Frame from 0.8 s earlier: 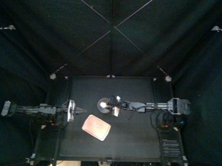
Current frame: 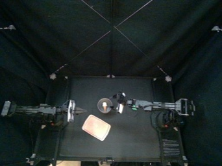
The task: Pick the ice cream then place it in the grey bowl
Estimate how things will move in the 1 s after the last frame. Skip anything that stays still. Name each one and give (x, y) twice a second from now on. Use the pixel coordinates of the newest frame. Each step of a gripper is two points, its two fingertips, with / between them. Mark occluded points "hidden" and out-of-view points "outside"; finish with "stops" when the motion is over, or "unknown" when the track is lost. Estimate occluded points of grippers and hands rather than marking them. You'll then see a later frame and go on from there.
right gripper: (109, 98)/(110, 107) (126, 107)/(126, 117) (134, 108)/(134, 119)

